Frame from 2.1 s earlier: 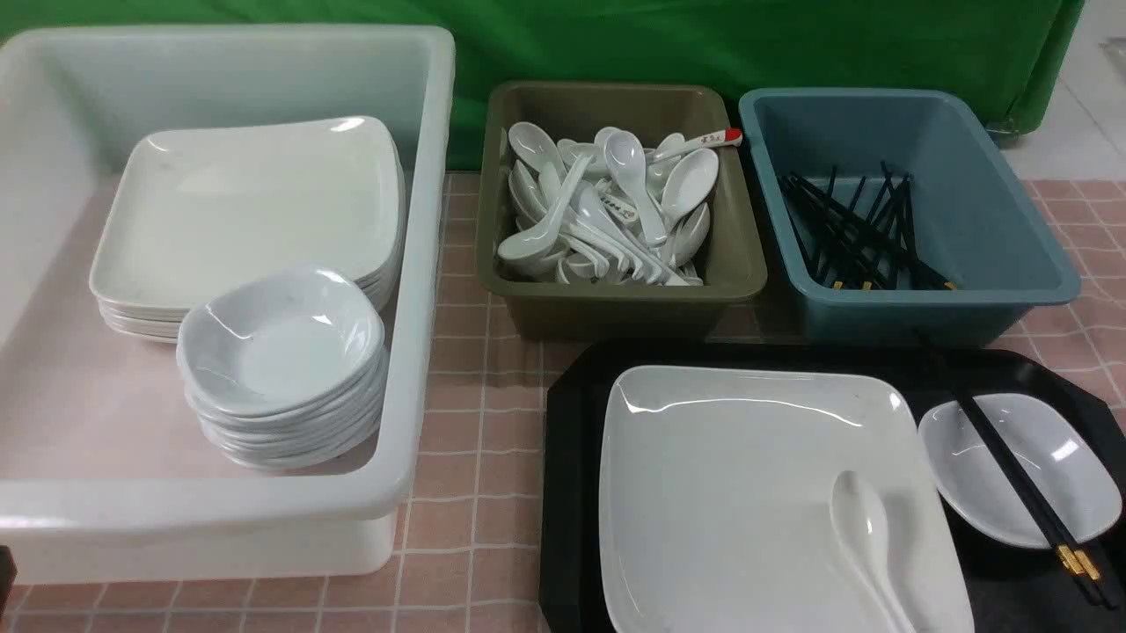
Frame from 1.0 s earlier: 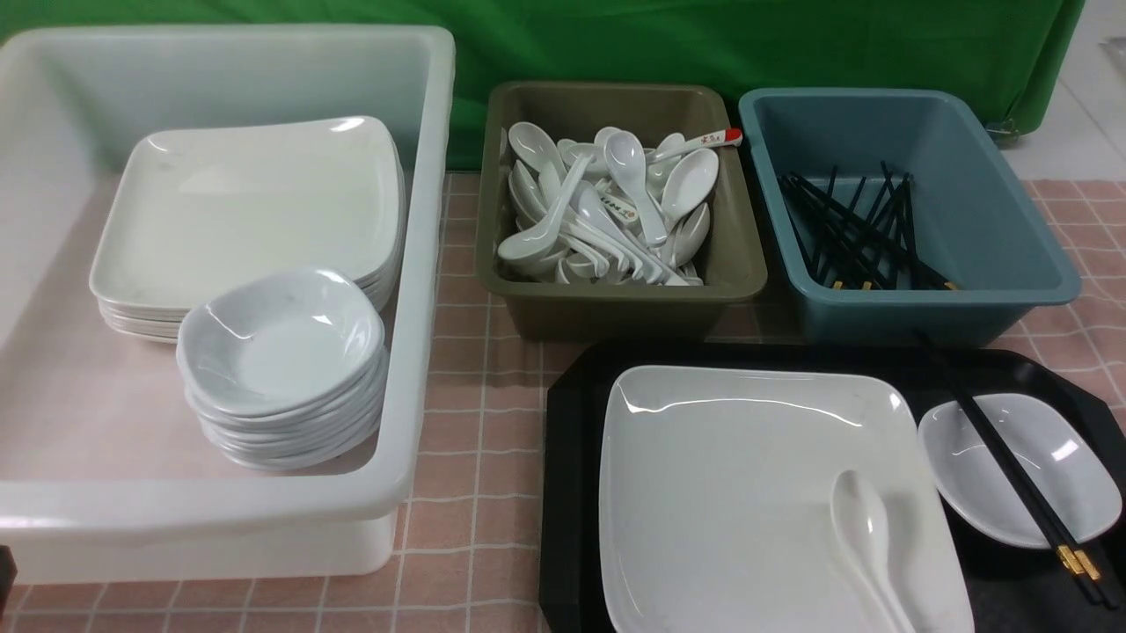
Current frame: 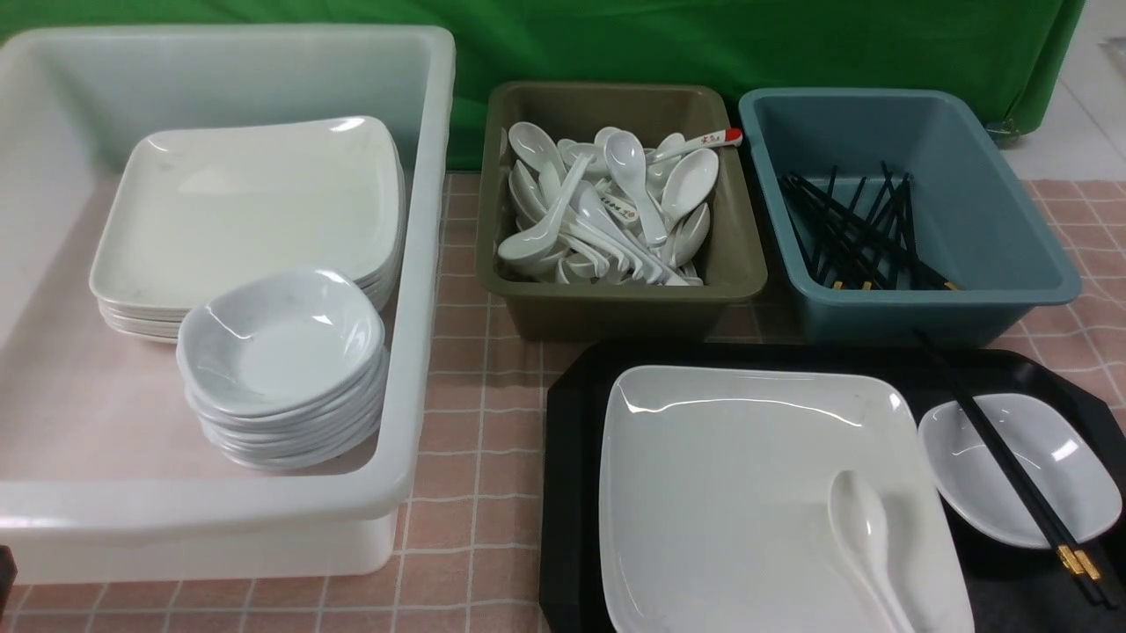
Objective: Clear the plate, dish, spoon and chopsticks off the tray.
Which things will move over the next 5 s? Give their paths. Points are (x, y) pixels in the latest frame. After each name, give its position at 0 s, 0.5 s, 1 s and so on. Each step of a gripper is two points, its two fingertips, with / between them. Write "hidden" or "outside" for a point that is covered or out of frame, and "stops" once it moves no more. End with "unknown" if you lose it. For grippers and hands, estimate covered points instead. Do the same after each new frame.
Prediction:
pair of black chopsticks: (1019, 471) (1019, 471) (1019, 471) (1019, 471) (1019, 471) (1020, 472) (1042, 353) (1072, 149) (957, 128) (867, 229) (864, 229)
robot's right gripper: outside outside outside outside (1023, 467)/(1082, 459) (1009, 513)/(1058, 500) (1048, 518)/(1070, 513) (1046, 179)/(1072, 179) (933, 144)/(960, 148) (954, 187)/(985, 190) (1114, 353)/(1124, 353)

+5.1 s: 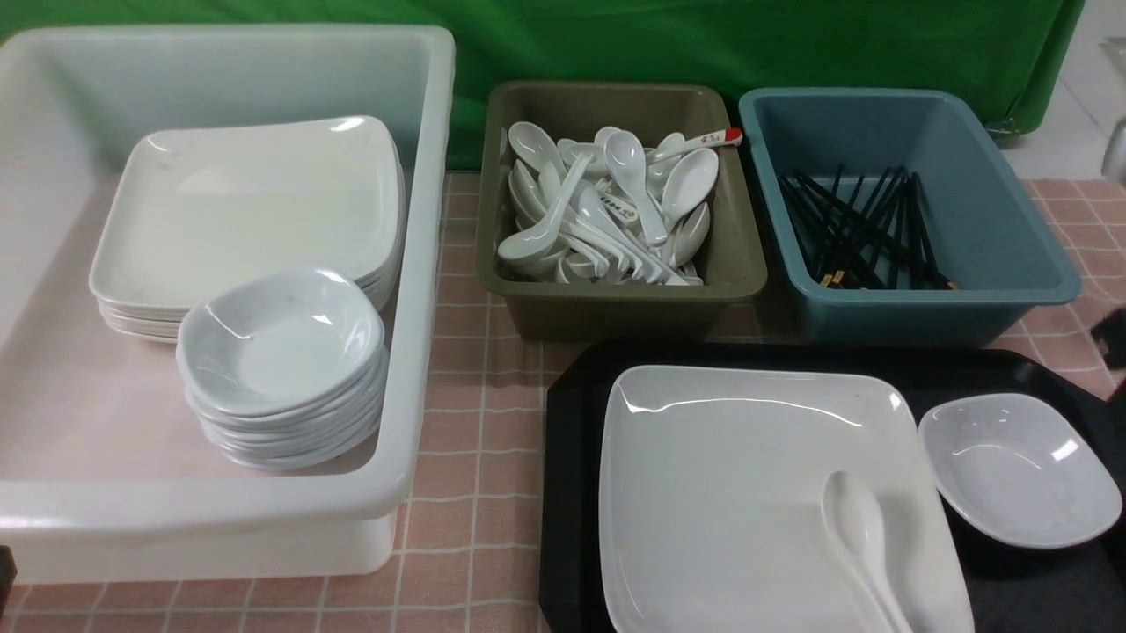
white soup spoon: (866, 549) (866, 549) (866, 549) (827, 408) (700, 44) (612, 181) (609, 181) (609, 181) (609, 181) (609, 181) hidden
small white dish: (1020, 469) (1020, 469) (1020, 469) (1020, 469) (1020, 469) (1020, 469) (1020, 469) (1030, 472) (1039, 474) (1048, 469) (662, 337)
robot's right gripper: (1122, 426)/outside outside/(938, 625) outside (839, 483)/(862, 475) (676, 48)/(702, 48) (668, 153)/(718, 144) (980, 271)/(985, 270) (988, 581)/(1043, 532) (999, 576)/(1027, 530) (1020, 530)/(1028, 515) (923, 398)/(932, 386)

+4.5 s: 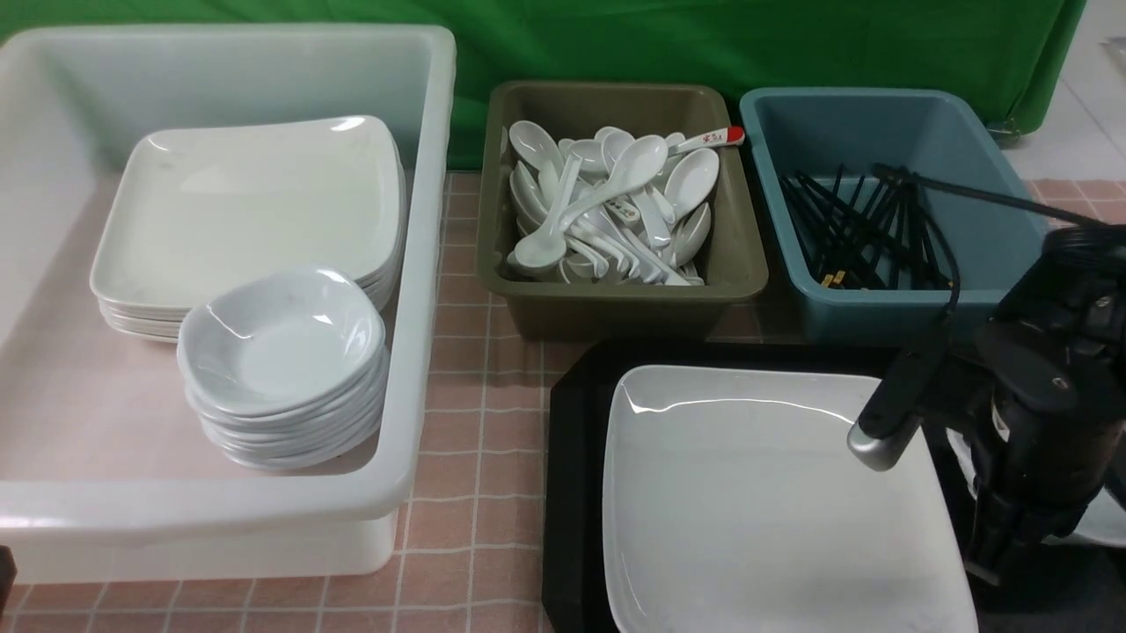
small white dish: (1049, 468) (635, 328) (325, 237) (301, 284) (278, 330) stops
robot's left gripper: (31, 560)/(37, 561) (31, 560)/(37, 561) (31, 560)/(37, 561) (31, 560)/(37, 561) (31, 560)/(37, 561) (31, 560)/(37, 561) (26, 516)/(29, 514) outside (451, 494)/(454, 493) outside outside
robot's right gripper: (1021, 526)/(1029, 512) (879, 379)/(888, 367) (284, 292)/(290, 274) (289, 362)/(290, 336) (408, 310)/(423, 231) (908, 165)/(913, 159) (1020, 526)/(1023, 520) (1114, 554)/(1116, 548) outside stops

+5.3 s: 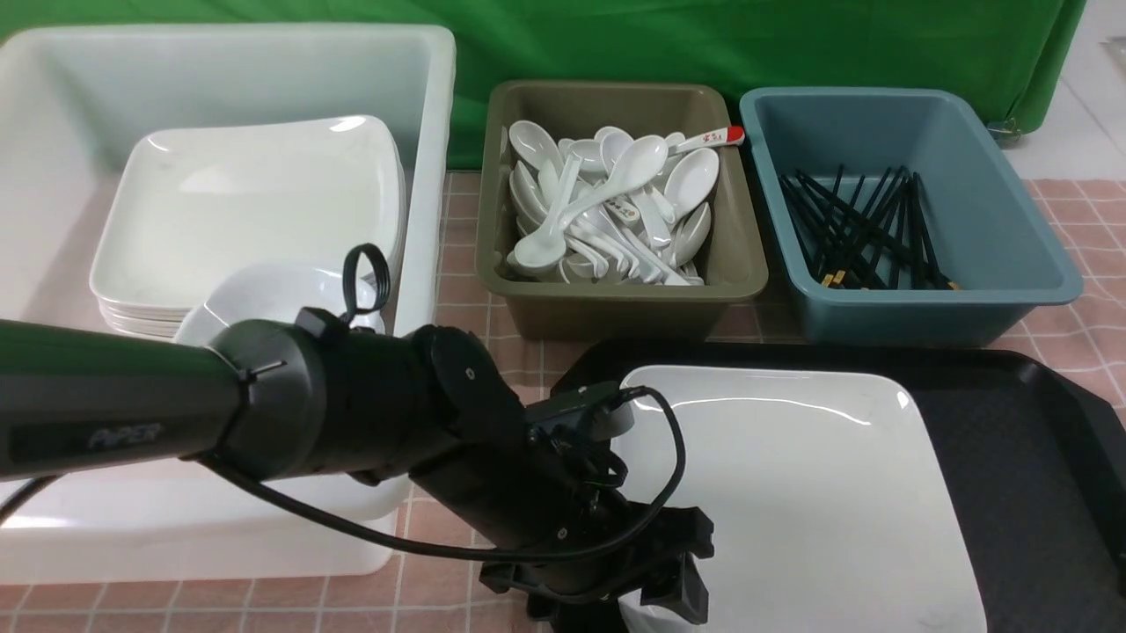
white square plate: (788, 512) (818, 502) (838, 499) (864, 498) (807, 423) (632, 200) (246, 83) (159, 102) (209, 158) (252, 206) (252, 206)
robot's left gripper: outside (693, 629)/(762, 624) outside/(748, 631) (718, 620)/(733, 619) (743, 548)/(749, 548) (574, 291)/(579, 288) (24, 97)/(27, 93) (114, 207)/(117, 204) (150, 227)/(154, 222) (96, 199)/(132, 179) (207, 244)/(207, 244)

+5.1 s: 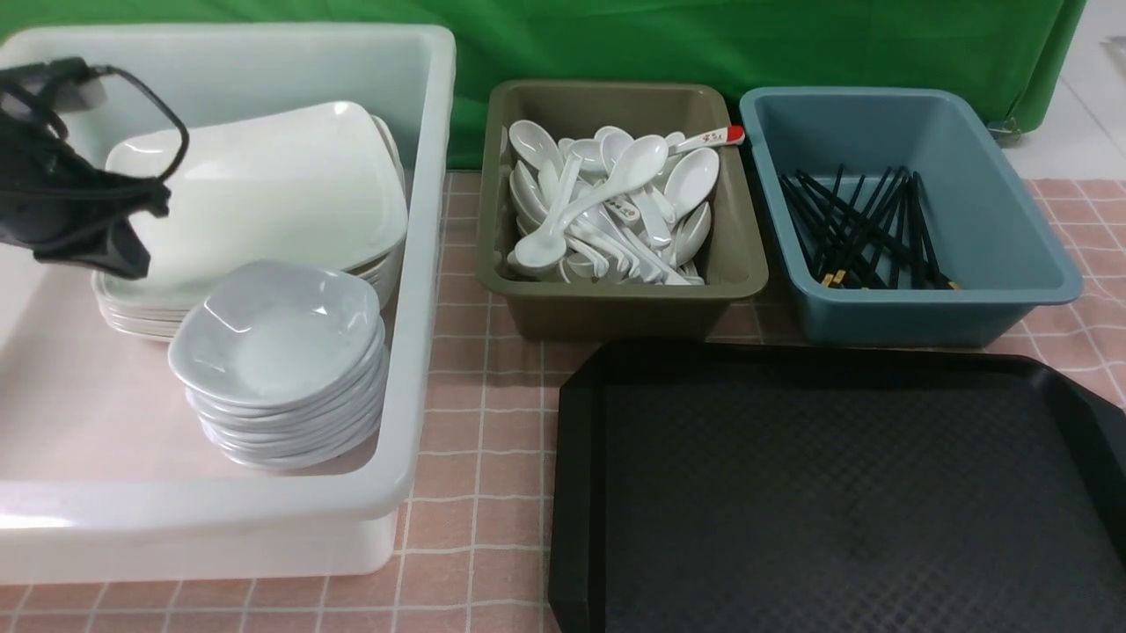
robot's left gripper: (200, 265)/(200, 265) (151, 242)/(152, 242) (108, 105)/(109, 105) (122, 117)/(123, 117) (124, 125)/(125, 125) (133, 191)/(134, 191) (124, 195)/(125, 195) (136, 188)/(137, 188) (119, 132)/(120, 132) (88, 276)/(89, 276) outside/(1, 384)
robot's right gripper: outside outside outside outside outside outside (1100, 630)/(1120, 620) outside outside outside outside

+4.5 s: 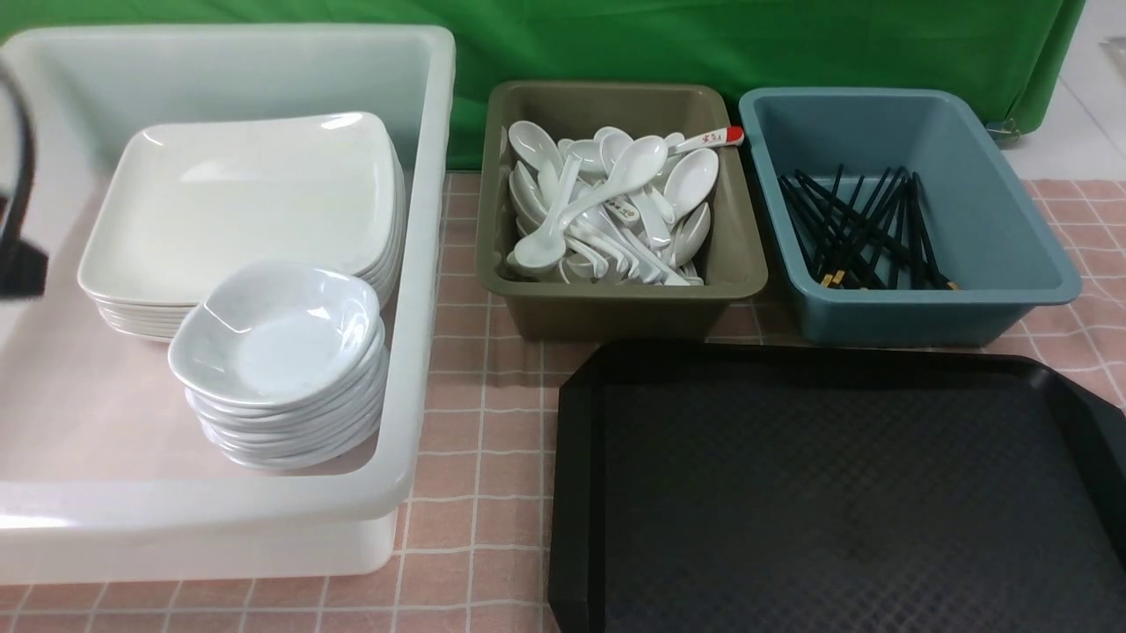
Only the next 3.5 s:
robot's left gripper: (88, 276)/(89, 276) outside/(1, 384) outside (24, 549)/(25, 549) (34, 561)/(36, 562) stops

